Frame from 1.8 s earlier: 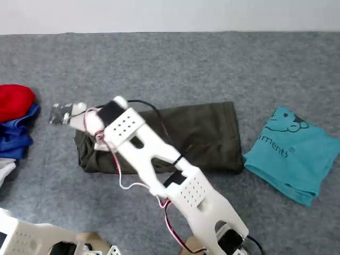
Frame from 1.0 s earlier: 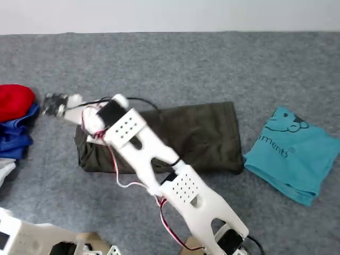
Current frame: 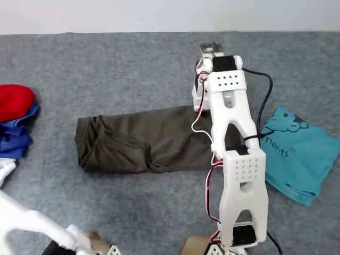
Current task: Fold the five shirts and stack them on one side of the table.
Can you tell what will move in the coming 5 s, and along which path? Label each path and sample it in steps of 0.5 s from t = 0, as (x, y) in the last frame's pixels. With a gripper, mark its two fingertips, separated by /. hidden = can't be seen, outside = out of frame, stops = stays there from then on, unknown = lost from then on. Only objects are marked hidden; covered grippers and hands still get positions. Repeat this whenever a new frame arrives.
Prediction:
olive green shirt: (160, 140) (160, 140) (160, 140) (156, 140) (147, 141) (139, 141) (126, 141) (123, 140) stops
right gripper: (208, 108)/(222, 107) (212, 112)/(225, 111) (215, 116)/(227, 114) (199, 116)/(205, 115) (170, 118)/(174, 116) (141, 120)/(144, 118) (107, 126)/(109, 123) (93, 124)/(97, 118) (95, 120)/(100, 111) (125, 117)/(131, 109) (115, 137)/(120, 129)

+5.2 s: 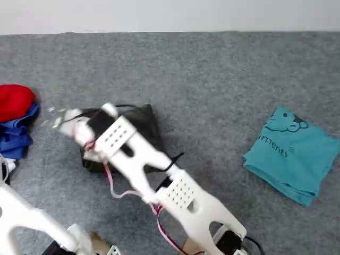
right gripper: (98, 150)/(102, 142) (111, 125)/(117, 117) (107, 146)/(111, 138) (92, 146)/(96, 137) (119, 136)/(124, 128) (141, 153)/(147, 146) (144, 154)/(149, 148) (100, 160)/(104, 152) (93, 162)/(96, 154) (135, 124)/(140, 117) (147, 109)/(153, 103)

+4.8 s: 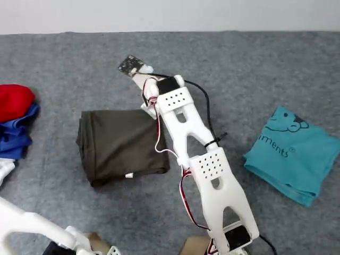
olive green shirt: (123, 144) (123, 144) (123, 144) (123, 144) (123, 144) (123, 144) (126, 143) (142, 138) (158, 133) (176, 124) (175, 121)
right gripper: (152, 109)/(158, 104) (138, 108)/(144, 101) (107, 118)/(112, 111) (123, 125)/(133, 120) (136, 129)/(151, 127) (133, 130)/(148, 128) (130, 132)/(140, 130) (151, 125)/(159, 123) (173, 118)/(178, 115) (194, 106)/(197, 104) (183, 106)/(189, 101)

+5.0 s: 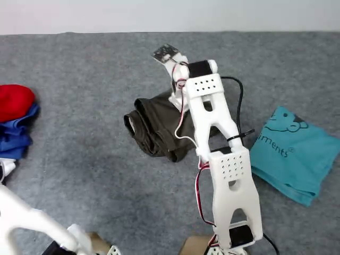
right gripper: (183, 106)/(189, 101) (177, 107)/(186, 100) (167, 141)/(176, 134) (163, 151)/(172, 145) (157, 134)/(166, 125) (149, 133)/(158, 124) (146, 135)/(155, 125) (147, 135)/(154, 127) (151, 136)/(155, 132) (153, 131)/(156, 127) (141, 136)/(145, 132)

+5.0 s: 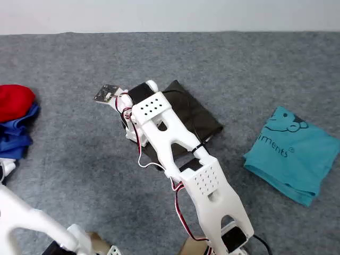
olive green shirt: (171, 124) (171, 124) (171, 124) (171, 124) (171, 124) (171, 124) (171, 124) (171, 123) (173, 117) stops
right gripper: (141, 136)/(145, 132) (142, 126)/(149, 119) (159, 115)/(168, 108) (185, 113)/(196, 110) (192, 116)/(205, 114) (199, 116)/(211, 115) (204, 119)/(214, 118) (208, 118)/(212, 117) (207, 108)/(212, 105) (210, 101)/(217, 95) (204, 102)/(216, 100)

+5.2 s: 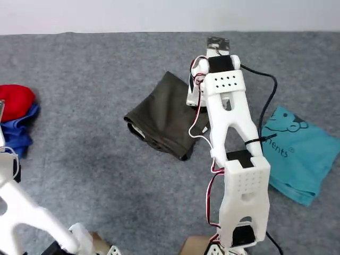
olive green shirt: (174, 115) (174, 115) (174, 115) (174, 115) (175, 115) (176, 112) (182, 115) (204, 118) (237, 118) (261, 125) (279, 137)
right gripper: (200, 104)/(212, 105) (178, 106)/(191, 108) (162, 108)/(176, 112) (164, 106)/(176, 110) (171, 108)/(176, 110) (179, 106)/(182, 107) (188, 107)/(192, 108) (214, 105)/(217, 106) (247, 101)/(251, 102) (274, 106)/(278, 108) (297, 117)/(301, 120)

